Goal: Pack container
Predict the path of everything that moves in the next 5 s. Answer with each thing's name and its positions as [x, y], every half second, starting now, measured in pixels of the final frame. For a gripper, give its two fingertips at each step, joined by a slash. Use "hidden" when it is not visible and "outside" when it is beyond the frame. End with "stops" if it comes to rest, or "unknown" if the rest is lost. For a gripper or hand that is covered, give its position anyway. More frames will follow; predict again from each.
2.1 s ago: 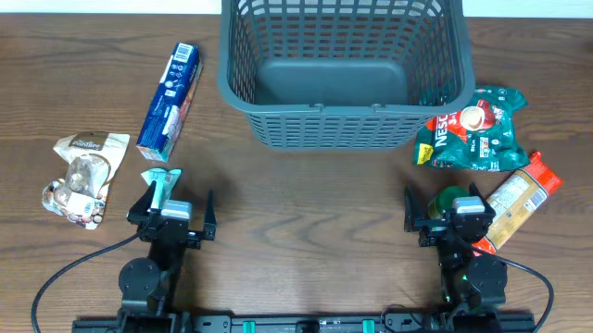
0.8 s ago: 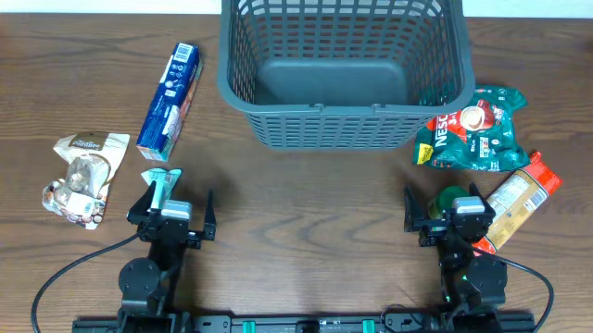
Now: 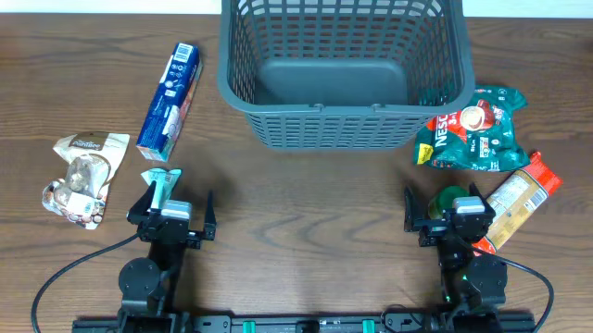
green Nescafe bag: [470, 128] [470, 128] [470, 128] [470, 128] [470, 128] [470, 128] [470, 127] [469, 125] [500, 106] [508, 65] [452, 22]
robot's left gripper: [157, 182]/[208, 192] [158, 183]/[209, 192] [161, 195]/[209, 198] [160, 166]/[209, 166] stops
robot's right gripper: [415, 189]/[465, 186] [415, 188]/[465, 186] [430, 198]/[478, 207] [491, 168]/[546, 192] [527, 104]/[578, 124] [491, 113]/[533, 124] [472, 124]/[498, 133] [483, 126]/[483, 126] [514, 112]/[514, 112] outside outside

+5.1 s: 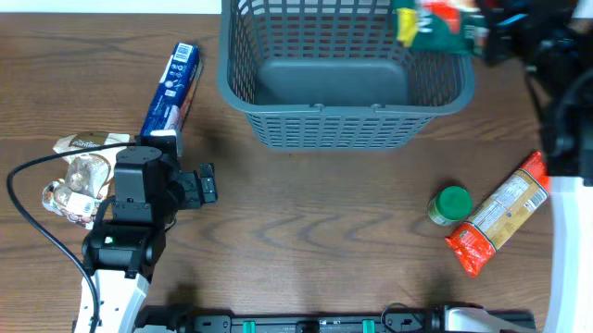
green Nescafe bag: [445, 17] [356, 53] [354, 77] [356, 81] stops
robot's right gripper: outside [365, 49]/[365, 49] [355, 78]/[372, 62] [371, 16]/outside [539, 60]/outside [541, 128]/outside [470, 161]/[514, 188] [434, 183]/[473, 204] [432, 198]/[461, 215] [439, 194]/[458, 206] [504, 122]/[525, 136]

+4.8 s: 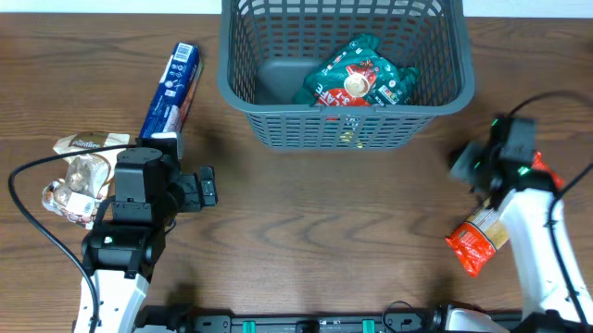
green-lidded jar: hidden [550, 61] [423, 54] hidden hidden [301, 109] [276, 113] stops
robot's right gripper: [462, 159]/[481, 171] [544, 59]/[570, 73] [408, 37]/[433, 24] [350, 92]/[366, 81] [343, 109]/[370, 90] [426, 18]/[483, 16] [575, 94]/outside [541, 148]/[578, 188] [505, 184]/[538, 219] [490, 194]/[518, 227] [506, 203]/[507, 204]

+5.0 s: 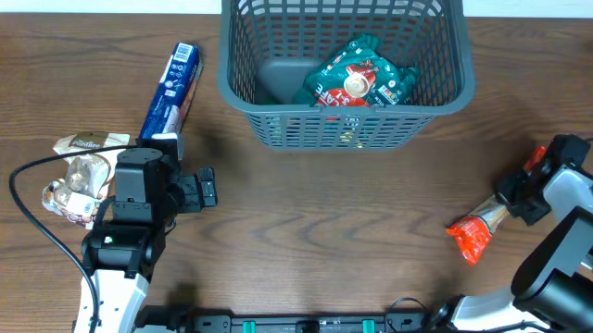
orange pasta packet: [502, 203] [536, 106] [500, 42] [390, 37] [369, 62] [348, 86] [335, 101] stops
robot's left gripper: [162, 171]/[211, 172] [162, 171]/[211, 172] [162, 171]/[211, 172] [162, 171]/[211, 172] [163, 172]/[211, 172] [163, 174]/[211, 175] [129, 148]/[183, 142] [99, 87]/[152, 84] [126, 102]/[170, 106] [156, 119]/[194, 126] [169, 126]/[180, 128]
robot's right gripper: [506, 203]/[507, 204] [541, 99]/[542, 99] [497, 2]/[498, 2] [363, 35]/[363, 34] [339, 97]/[340, 95] [327, 92]/[350, 53] outside [542, 62]/outside [530, 75]/[579, 96] stops

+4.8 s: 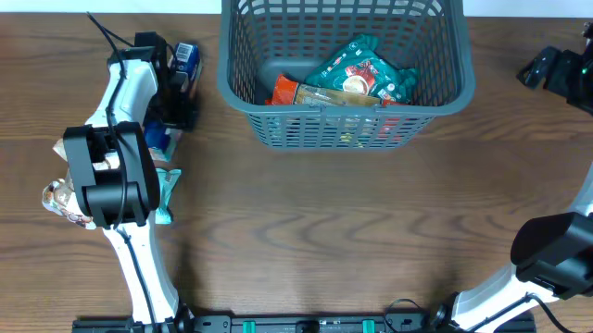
blue tissue multipack: [171, 102] [171, 98] [203, 60] [287, 30] [329, 51] [320, 71] [317, 69] stops
small teal packet: [156, 195] [156, 195] [156, 195] hidden [156, 195] [156, 195] [156, 195] [156, 195] [156, 195] [156, 195] [154, 180]
robot's left gripper: [160, 123]/[189, 129] [165, 118]/[174, 118] [155, 31]/[168, 36] [287, 2]/[292, 16] [294, 53]/[300, 71] [278, 23]/[296, 69] outside/[217, 37] [55, 146]/[120, 138] [108, 191]/[159, 182] [133, 196]/[178, 195] [148, 191]/[169, 192]

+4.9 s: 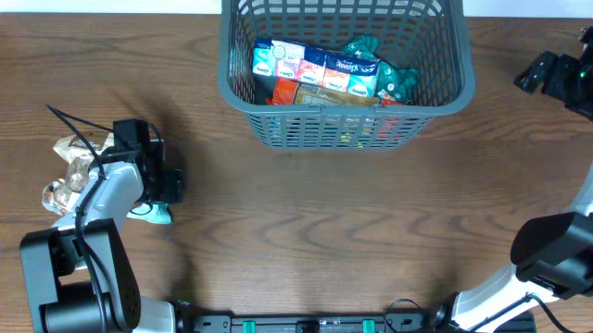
small teal packet: [156, 195] [149, 137] [142, 78] [246, 15] hidden [302, 86] [299, 89] stops
robot's left gripper: [141, 191]/[173, 192] [168, 191]/[173, 191] [139, 83]/[146, 83] [261, 5]/[266, 12] [306, 46]/[310, 60] [282, 1]/[303, 49] [24, 35]/[100, 44] [5, 122]/[69, 118] [44, 160]/[94, 160] [66, 169]/[110, 169] [88, 173]/[98, 173]

